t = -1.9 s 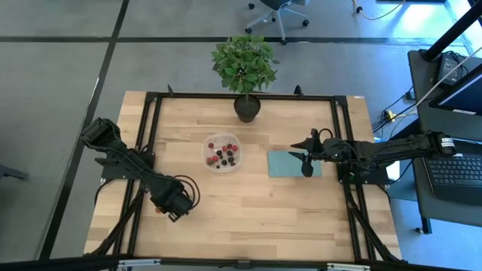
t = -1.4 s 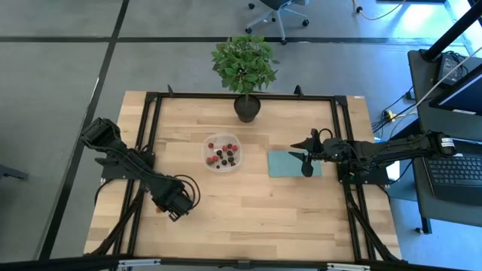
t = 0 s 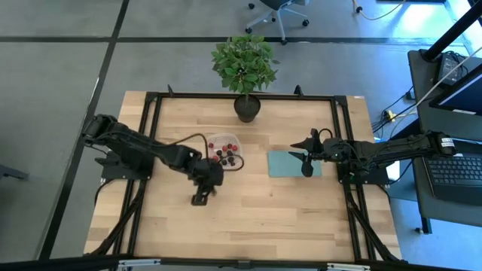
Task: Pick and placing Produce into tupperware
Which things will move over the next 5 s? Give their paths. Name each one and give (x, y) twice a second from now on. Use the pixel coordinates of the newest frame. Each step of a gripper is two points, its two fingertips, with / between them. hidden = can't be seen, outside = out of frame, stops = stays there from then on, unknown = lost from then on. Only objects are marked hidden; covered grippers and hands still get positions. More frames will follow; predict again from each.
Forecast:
red strawberry with green top: (213, 193) (228, 167) (227, 158) stops
robot's left gripper: (213, 193)/(213, 193) (231, 161)/(231, 161) (226, 153)/(226, 153) (224, 153)/(224, 153) (224, 153)/(224, 154) (224, 152)/(225, 156) (223, 139)/(224, 147) (207, 131)/(208, 138) (194, 134)/(195, 142) (188, 137)/(190, 144) (187, 134)/(188, 141)
robot's right gripper: (289, 152)/(290, 146) (289, 152)/(290, 146) (289, 152)/(290, 146) (289, 152)/(290, 146) (289, 152)/(290, 146) (289, 152)/(290, 146) (288, 150)/(290, 144) (290, 137)/(292, 131) (291, 132)/(294, 127) (297, 129)/(300, 123) (304, 128)/(307, 123)

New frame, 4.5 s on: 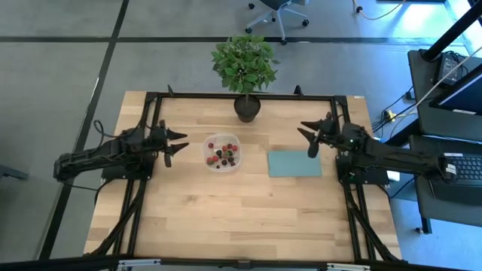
robot's right gripper: (297, 129)/(300, 123) (304, 128)/(307, 123) (301, 132)/(304, 126) (300, 134)/(303, 128) (299, 140)/(301, 134) (299, 139)/(301, 134) (299, 139)/(301, 134) (302, 137)/(304, 131) stops

